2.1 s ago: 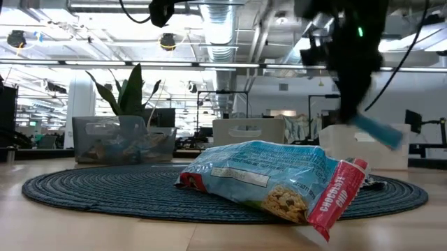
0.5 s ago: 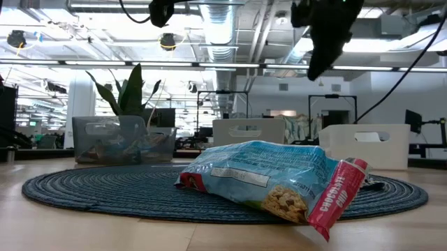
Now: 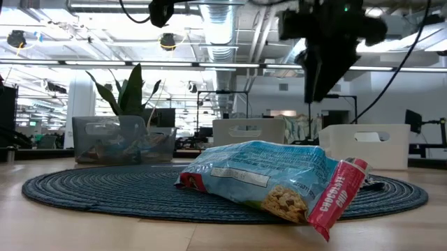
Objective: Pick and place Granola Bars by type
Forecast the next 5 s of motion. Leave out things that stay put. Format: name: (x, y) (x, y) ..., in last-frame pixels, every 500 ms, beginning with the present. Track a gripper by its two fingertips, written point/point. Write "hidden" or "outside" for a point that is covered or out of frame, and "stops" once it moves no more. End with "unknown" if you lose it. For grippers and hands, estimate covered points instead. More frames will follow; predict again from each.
red and green granola bar: hidden hidden hidden (275, 123) (295, 121) (328, 118) (355, 115) (355, 114) hidden hidden hidden
robot's right gripper: (316, 102)/(309, 103) (300, 148)/(296, 145) (292, 152)/(290, 151) (297, 142)/(297, 142) (309, 80)/(309, 80) (363, 98)/(363, 98) (374, 104)/(374, 104) (374, 101)/(374, 101) (371, 104)/(378, 99) (431, 53)/(413, 67) outside

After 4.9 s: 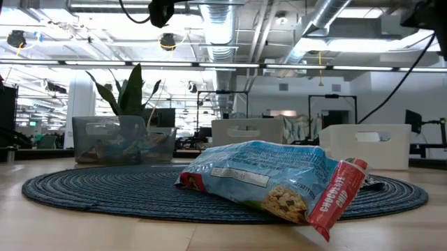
blue granola bar with red ends: hidden hidden (436, 171) (382, 111) hidden hidden hidden hidden hidden hidden hidden
robot's left gripper: outside outside outside outside outside outside outside outside (201, 36)/(194, 9) (226, 121)/(216, 102) (233, 150)/(218, 143)
robot's right gripper: outside outside outside (400, 123)/(397, 124) (344, 89)/(345, 89) (357, 99)/(362, 99) (338, 88)/(348, 89) outside outside outside outside

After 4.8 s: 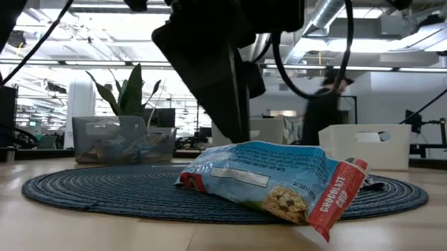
chocolate chip granola bar: (275, 181) (273, 181) (274, 183) (277, 183) (273, 177) (259, 143) (284, 112) (310, 82) (330, 57) hidden hidden
round dark blue placemat: (224, 192) (224, 192) (224, 192) (224, 192) (222, 192) (214, 192) stops
robot's left gripper: (242, 145)/(232, 134) (226, 152)/(210, 146) (217, 150)/(216, 150) (219, 150)/(213, 148) (214, 191)/(177, 191) (242, 145)/(241, 144) (316, 53)/(317, 51) (328, 52)/(329, 50) (340, 58)/(344, 52) (334, 68)/(349, 46) (327, 46)/(340, 23)

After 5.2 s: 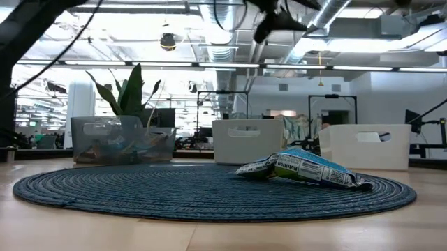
blue, green and white granola bar: (305, 169) (305, 169) (305, 169) (305, 169) (305, 169) (305, 169) (305, 170) (296, 164) (264, 108) (250, 74) (251, 74)
round dark blue placemat: (214, 192) (214, 192) (214, 192) (214, 192) (214, 192) (214, 192) (214, 192) (209, 192) (204, 192) stops
robot's left gripper: (310, 28)/(321, 9) (250, 3)/outside outside outside (126, 19)/outside (114, 40)/(105, 18) (109, 55)/(101, 35) (111, 54)/(104, 32) stops
robot's right gripper: outside outside/(379, 1) outside outside (321, 51)/(322, 61) (300, 87)/(311, 107) (302, 134)/(309, 149) (288, 170)/(293, 175) (258, 99)/(258, 100) (247, 61)/(247, 62) (242, 61)/(250, 68)

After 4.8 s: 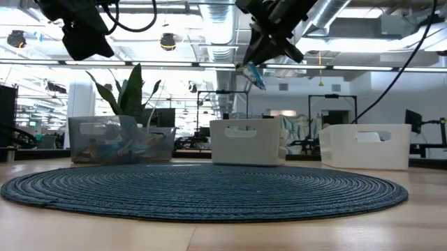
blue and white granola bar: hidden hidden hidden hidden hidden (17, 114) (207, 35) (240, 60) hidden hidden hidden
robot's left gripper: (113, 55)/(107, 34) (78, 66)/(67, 42) outside outside outside outside (217, 25)/(217, 24) (245, 53)/(247, 51) (240, 69)/(249, 57) (174, 28)/(175, 19) (25, 12)/outside
robot's right gripper: (245, 64)/(249, 67) (234, 33)/(243, 50) (294, 11)/(294, 28) outside/(316, 2) outside/(320, 2) outside/(323, 4) outside/(323, 4) outside/(322, 6) outside/(322, 6) outside/(330, 11) (335, 0)/(332, 12)

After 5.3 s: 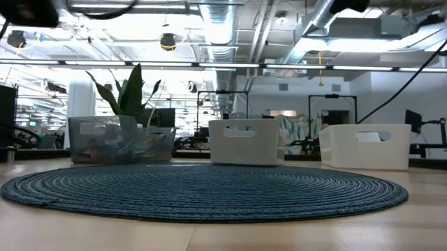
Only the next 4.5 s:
blue and white granola bar: hidden hidden hidden hidden hidden hidden (224, 48) (240, 66) (246, 79) hidden
robot's left gripper: outside outside outside outside outside (197, 3)/outside (225, 46)/(225, 45) (245, 71)/(247, 70) (251, 70)/(253, 67) (244, 77)/(256, 64)

